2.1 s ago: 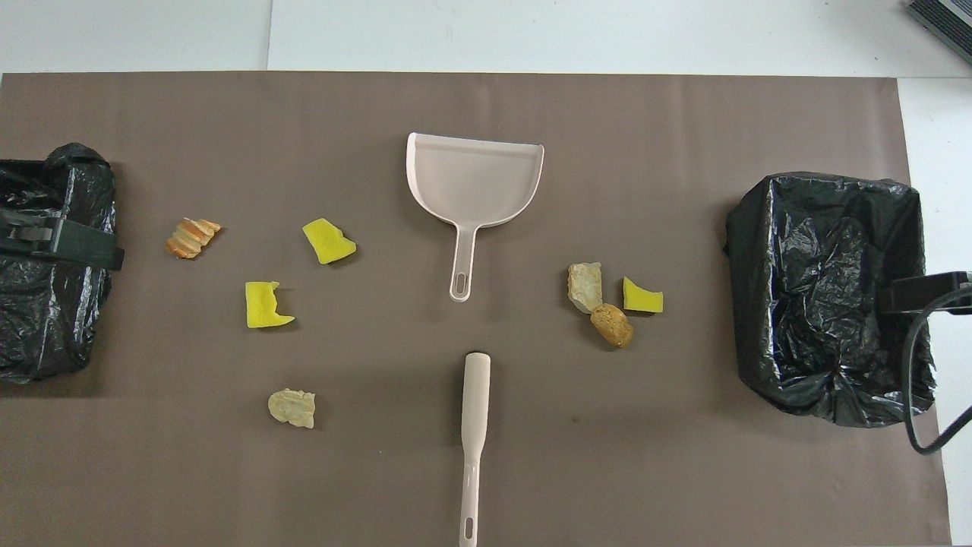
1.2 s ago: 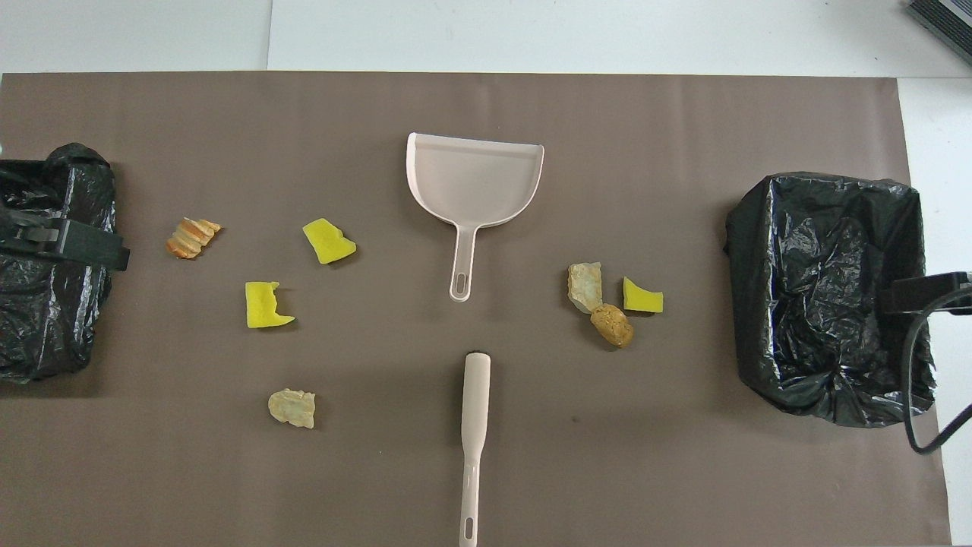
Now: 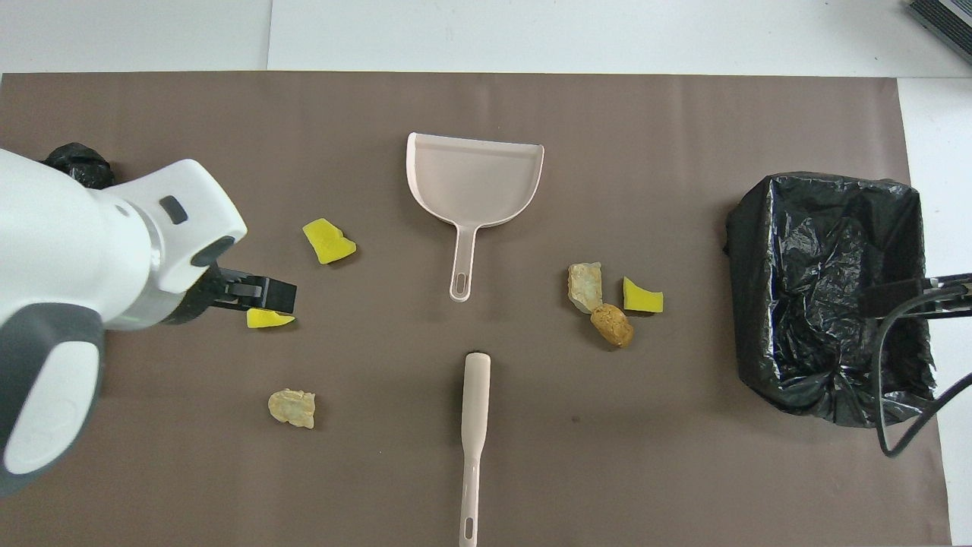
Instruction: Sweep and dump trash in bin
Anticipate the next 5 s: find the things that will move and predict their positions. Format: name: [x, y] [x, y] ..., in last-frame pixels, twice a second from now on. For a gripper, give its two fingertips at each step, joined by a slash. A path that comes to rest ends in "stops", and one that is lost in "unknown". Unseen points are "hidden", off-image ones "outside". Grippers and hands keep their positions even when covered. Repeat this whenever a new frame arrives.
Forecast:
beige hand brush: [474, 444] [474, 444] [474, 444] [474, 443] [468, 432] [402, 352] [346, 282] [334, 226] [336, 265] [301, 294] [271, 273]
yellow sponge wedge: [328, 240] [328, 240] [328, 240] [328, 240] [328, 240] [328, 240] [328, 240] [328, 240] [319, 257] hidden [272, 275]
robot's left gripper: [361, 345]/[287, 332] [452, 447]/[387, 429] [501, 510]/[444, 494] [489, 504]/[446, 493] [468, 488]/[453, 485] [416, 402]/[399, 404] [368, 314]/[353, 319] [362, 263]/[349, 270] [367, 305]/[353, 312] [308, 336]/[294, 344] [289, 315]/[273, 321]
robot's right gripper: [948, 303]/[862, 307] [927, 308]/[846, 312] [877, 270]/[804, 273] [836, 255]/[763, 258] [800, 248]/[727, 248] [757, 231]/[685, 224] [637, 249]/[570, 237] [544, 244]/[484, 227] [500, 251]/[443, 238] [492, 253]/[437, 239] [481, 266]/[440, 258]

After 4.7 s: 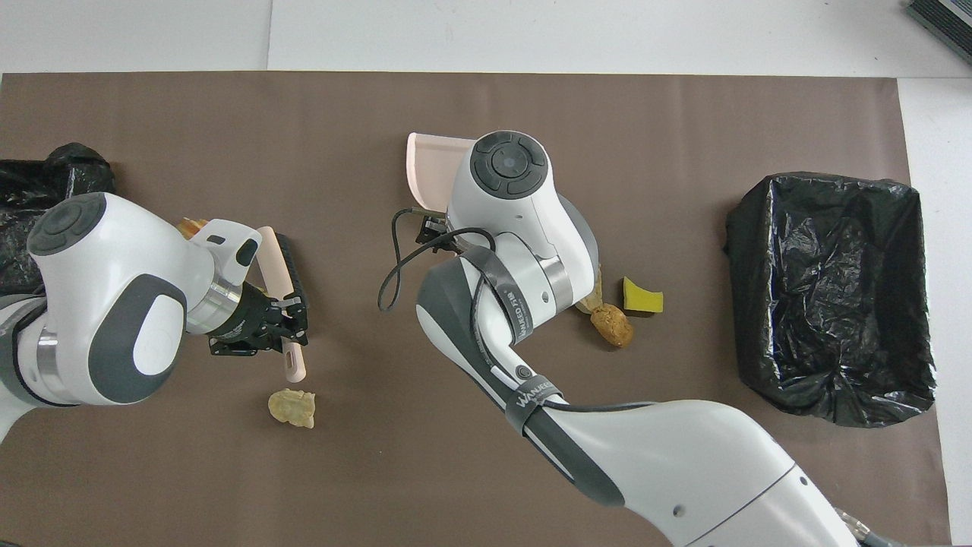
beige dustpan: [474, 195] [472, 197] [466, 192] [473, 232] [489, 299] [493, 327] [490, 332] stops
beige hand brush: [282, 299] [264, 258] [247, 259] [210, 247] [170, 207] [150, 199] [136, 222] [192, 245] [271, 267] [280, 285] [219, 315]
striped orange bread piece: [193, 237] hidden [193, 237] [192, 237] [178, 232] [170, 227] [171, 224] [218, 246] [279, 276] hidden hidden
yellow sponge wedge: hidden [272, 275] [253, 275] [223, 258] [193, 220] [166, 219] [140, 247] [172, 272] [222, 297] hidden hidden
notched yellow sponge piece: hidden [246, 308] [246, 308] [246, 308] [246, 308] [246, 308] [246, 308] [253, 316] [262, 326] stops
robot's left gripper: [301, 335]/[285, 343] [281, 303]/[264, 309] [232, 307]/[216, 305] [201, 301]/[185, 296] [153, 264]/[137, 260] [102, 244]/[85, 240] [103, 269]/[88, 264] [152, 296]/[138, 289] [254, 319]/[238, 314] [264, 355]/[245, 353] [204, 383]/[186, 388]
robot's right gripper: [490, 258]/[435, 245] [474, 269]/[450, 264] [482, 261]/[462, 261] [533, 292]/[514, 302] [582, 337]/[574, 356] [583, 346]/[578, 366] [576, 340]/[573, 360] [577, 339]/[573, 359] [577, 339]/[574, 359] [583, 339]/[579, 359] [572, 339]/[569, 359]

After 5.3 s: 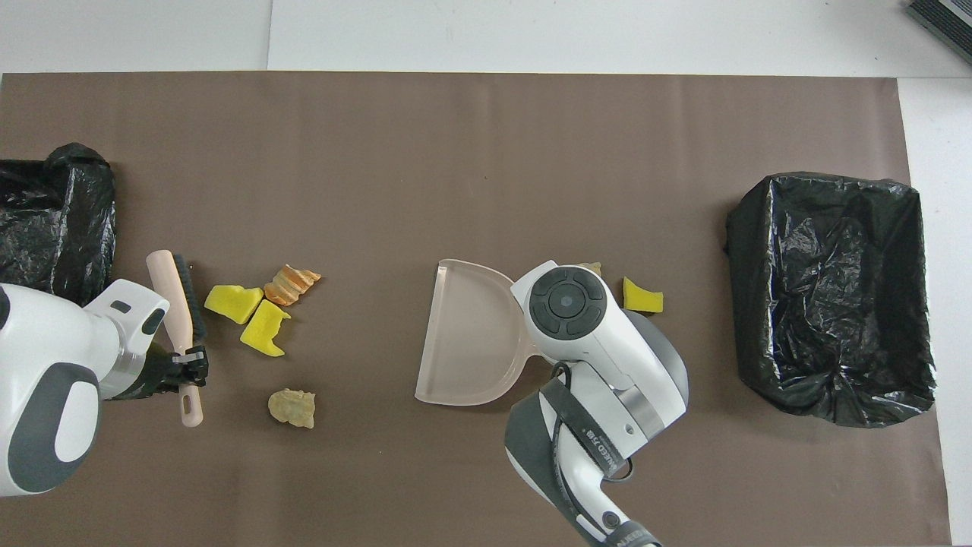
beige dustpan: [484, 334] [484, 334] [484, 334] [484, 334] [484, 335] [484, 336] [468, 350] [455, 358] stops
beige hand brush: [179, 334] [244, 332] [331, 338] [397, 352] [405, 361] [369, 370] [311, 397] [290, 402] [316, 388] [359, 392] [335, 435]
striped orange bread piece: [292, 284] [314, 283] [371, 292] [439, 314] [467, 323] [466, 326] [449, 339] [437, 346] [434, 348] [446, 346] [451, 345]
yellow sponge wedge: [232, 302] [278, 312] [358, 332] [426, 350] [450, 361] [445, 365] [433, 380] [422, 388] stops
notched yellow sponge piece: [264, 328] [287, 337] [308, 346] hidden [302, 357] [302, 357] hidden [330, 343] [352, 335] [412, 320] [437, 315]
pale bread piece: [292, 407] [292, 407] [292, 407] hidden hidden hidden hidden [316, 406] hidden hidden [337, 401]
robot's left gripper: [197, 377]/[180, 383] [257, 370]/[241, 372] [322, 384]/[306, 381] [411, 410]/[396, 406] [419, 406]/[403, 408] [337, 440]/[320, 447] [291, 474]/[274, 483] [285, 463]/[268, 468] [357, 428]/[341, 429] [399, 433]/[382, 431] [356, 483]/[339, 489]
robot's right gripper: [572, 339]/[569, 359] [572, 339]/[569, 359] [572, 339]/[569, 359] [572, 340]/[569, 359] [572, 340]/[569, 359] [561, 341]/[560, 360] [540, 347]/[540, 367] stops

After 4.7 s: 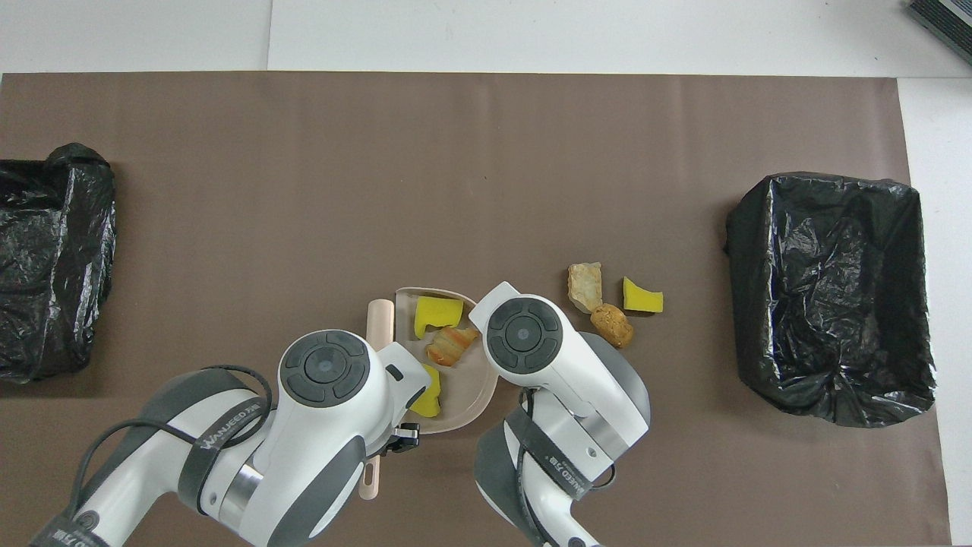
beige dustpan: [453, 360] [453, 360] [453, 360] [453, 360] [453, 360] [462, 350] [490, 314] [562, 266] [711, 238] [863, 251] [945, 283]
beige hand brush: [375, 395] [311, 457] [319, 445] [355, 409] [393, 375] [381, 383] [382, 414] [413, 462] [432, 488] stops
striped orange bread piece: [451, 345] [451, 345] [451, 345] [454, 344] [459, 343] [468, 334] [498, 299] [572, 251] [718, 224] [871, 236] [952, 268]
yellow sponge wedge: [422, 391] [422, 391] [422, 391] [435, 391] [451, 392] [459, 383] [481, 350] [547, 304] [690, 280] [844, 293] [935, 322]
notched yellow sponge piece: [437, 315] [437, 315] [437, 315] [437, 315] [437, 315] [447, 305] [478, 267] [554, 214] [702, 183] [856, 196] [937, 231]
pale bread piece: hidden [337, 401] [339, 399] [379, 380] [427, 359] [434, 351] [459, 316] [529, 266] [674, 237] [825, 249] [905, 285]
robot's left gripper: [383, 444]/[366, 444] [342, 504]/[325, 513] [359, 476]/[343, 485] [399, 431]/[383, 435] [417, 418]/[401, 420] [391, 431]/[374, 433] [386, 462]/[369, 463] [426, 520]/[409, 521] outside [451, 544]/[421, 545] [446, 454]/[380, 453]
robot's right gripper: [540, 347]/[540, 367] [540, 347]/[540, 367] [540, 347]/[540, 366] [540, 346]/[541, 366] [541, 346]/[541, 366] [545, 343]/[545, 363] [573, 319]/[570, 339] [648, 278]/[644, 299] [798, 258]/[793, 280] outside outside

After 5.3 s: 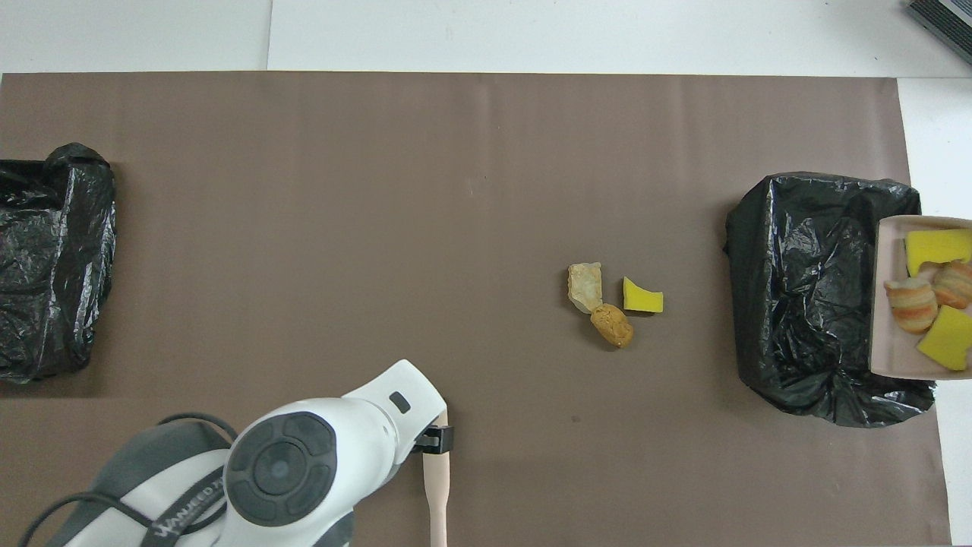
beige dustpan: [957, 298] [963, 308] [963, 311] [959, 316] [959, 330] [958, 353] [951, 368] [943, 342] [940, 309] [943, 283] [944, 273]
striped orange bread piece: [957, 284] [894, 302] [874, 306] stops
yellow sponge wedge: [948, 337] [897, 349] [879, 349] stops
notched yellow sponge piece: [939, 249] [909, 272] [906, 283] [912, 286] [907, 299] [902, 318] [881, 328] [869, 314] [858, 304] [854, 297] [851, 295]
pale bread piece: [911, 304] [834, 319] stops
robot's left gripper: [373, 384]/[300, 375] [227, 310]/[136, 303] [177, 288]/[80, 282] [155, 283]/[59, 278] [126, 282]/[29, 273] [123, 283]/[25, 274] [122, 281]/[26, 273] [116, 280]/[20, 272] stops

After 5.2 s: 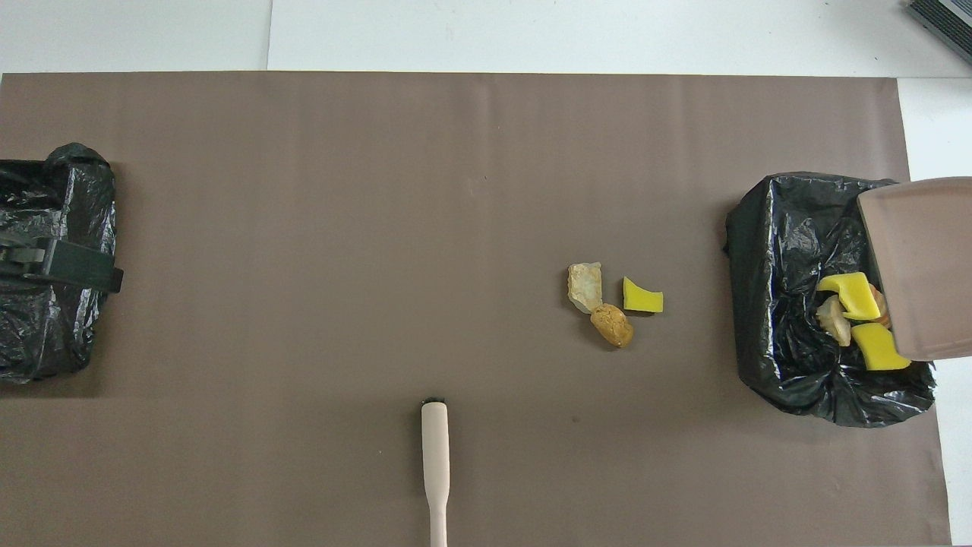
beige dustpan: [945, 269] [787, 211] [656, 218] [527, 226] [436, 236] [420, 236] [422, 243] stops
robot's left gripper: [110, 279]/[14, 272] [110, 279]/[14, 272] [110, 279]/[14, 272] [110, 279]/[14, 272] [108, 281]/[11, 274] [104, 285]/[7, 278] [111, 259]/[15, 252] [243, 206]/[166, 194] [391, 251]/[329, 239] [431, 292]/[375, 280] [436, 299]/[386, 290]
robot's right gripper: outside [912, 271]/[892, 292] [740, 298]/[717, 310] [558, 314]/[535, 316] [427, 322]/[406, 321] [419, 315]/[399, 313] [451, 321]/[399, 324] [483, 363]/[416, 367] [476, 494]/[412, 502] outside outside

